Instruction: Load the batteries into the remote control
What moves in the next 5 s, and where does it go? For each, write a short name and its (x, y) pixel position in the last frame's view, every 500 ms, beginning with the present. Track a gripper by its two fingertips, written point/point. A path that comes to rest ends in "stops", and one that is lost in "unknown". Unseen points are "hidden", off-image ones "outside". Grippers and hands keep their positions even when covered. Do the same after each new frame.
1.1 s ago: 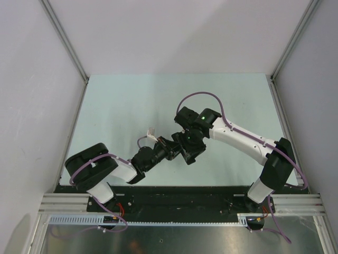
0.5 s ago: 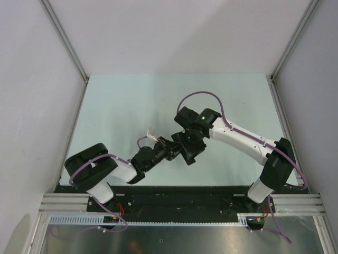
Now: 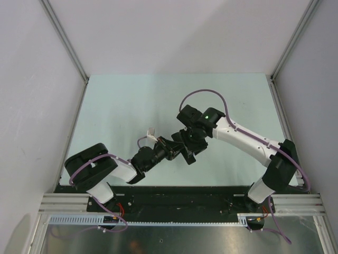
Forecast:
black remote control: (183, 149) (182, 149) (181, 151) (180, 155) (181, 154) (180, 153) (180, 153) (180, 156) (175, 151) (164, 124) (154, 137)
robot's left gripper: (187, 144)/(187, 143) (187, 143)/(187, 142) (185, 148)/(185, 147) (185, 152)/(185, 151) (185, 150)/(185, 149) (185, 149)/(185, 148) (185, 150)/(185, 149) (186, 153)/(186, 153) (179, 150)/(179, 150) (162, 121)/(164, 120) (154, 133)/(156, 133)
robot's right gripper: (189, 156)/(195, 154) (191, 145)/(199, 144) (188, 149)/(201, 150) (182, 161)/(189, 161) (180, 164)/(184, 164) (178, 164)/(179, 164) (178, 163)/(179, 163) (179, 165)/(180, 166) (184, 156)/(186, 156) (203, 152)/(212, 153) (211, 150)/(222, 150)

